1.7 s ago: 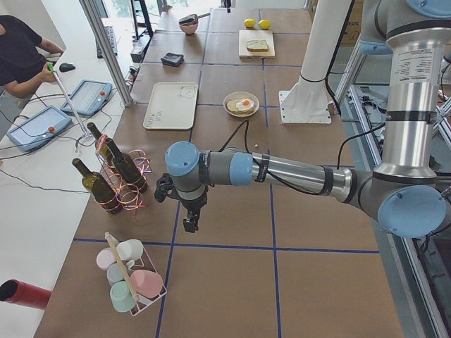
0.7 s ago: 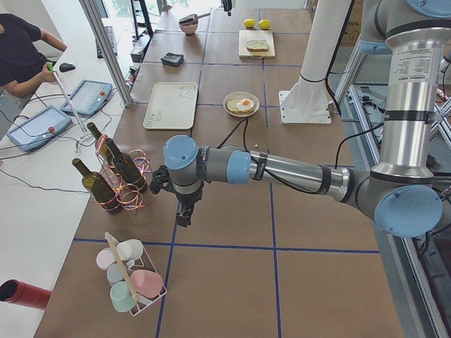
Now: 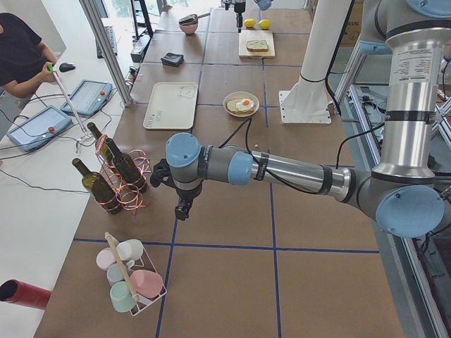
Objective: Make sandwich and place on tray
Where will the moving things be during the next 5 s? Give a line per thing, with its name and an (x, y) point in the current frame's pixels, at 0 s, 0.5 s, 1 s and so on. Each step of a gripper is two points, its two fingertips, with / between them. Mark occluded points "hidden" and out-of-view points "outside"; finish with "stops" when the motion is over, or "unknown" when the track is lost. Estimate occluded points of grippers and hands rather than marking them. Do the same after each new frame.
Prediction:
top bread slice: (257, 46) (257, 46) (257, 46) (257, 46) (257, 46) (254, 48) (252, 50) (249, 51) (246, 66) (243, 81) (240, 96)
robot's right gripper: (240, 35)/(238, 30) (247, 40)/(246, 36) (251, 44)/(250, 40) (253, 46)/(252, 42) (253, 46)/(253, 44) (253, 45)/(253, 45) (254, 45)/(254, 45) (247, 46)/(247, 46) (231, 53)/(231, 53) (225, 75)/(225, 75) (235, 89)/(235, 90)

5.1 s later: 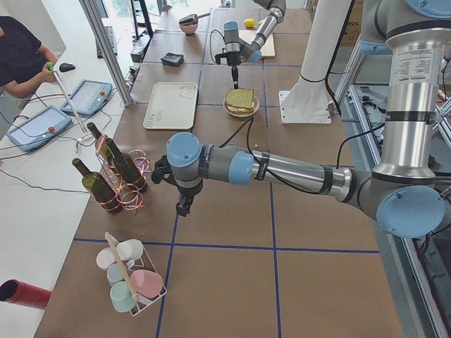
top bread slice: (240, 98) (240, 99) (240, 100) (240, 100) (240, 100) (240, 100) (240, 100) (240, 100) (240, 100) (234, 99) (213, 97)
round plate with egg toast: (241, 104) (241, 104) (241, 104) (241, 104) (241, 104) (241, 104) (241, 104) (241, 104) (241, 104) (235, 103) (215, 101)
robot's left gripper: (187, 211)/(198, 189) (187, 211)/(198, 188) (188, 202)/(198, 181) (205, 165)/(210, 146) (239, 127)/(238, 112) (253, 117)/(251, 109) (250, 118)/(248, 112) (248, 119)/(246, 113) (246, 118)/(245, 114) (245, 117)/(245, 116) (231, 106)/(231, 105)
robot's right gripper: (236, 91)/(236, 91) (239, 93)/(239, 93) (238, 92)/(238, 92) (223, 77)/(224, 79) (210, 58)/(213, 60) (209, 53)/(210, 52) stops

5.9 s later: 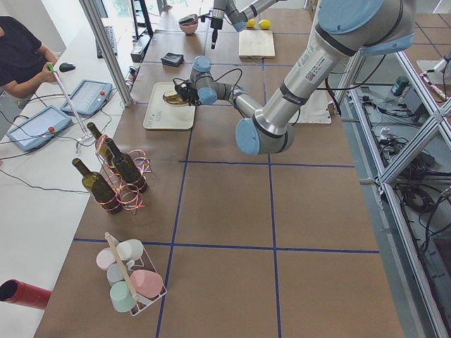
robot's left gripper: (188, 109)/(188, 108) (187, 111)/(185, 108) (195, 123)/(191, 109) (197, 155)/(201, 138) (184, 211)/(196, 192) (199, 236)/(208, 212) (210, 237)/(217, 211) (207, 238)/(215, 213) (207, 243)/(215, 217) (204, 245)/(212, 219) (205, 247)/(213, 221)
robot's right gripper: (214, 51)/(214, 50) (214, 51)/(214, 50) (213, 50)/(213, 48) (210, 33)/(209, 29) (220, 7)/(217, 2) (229, 2)/outside (231, 4)/outside (232, 8)/(229, 3) stops

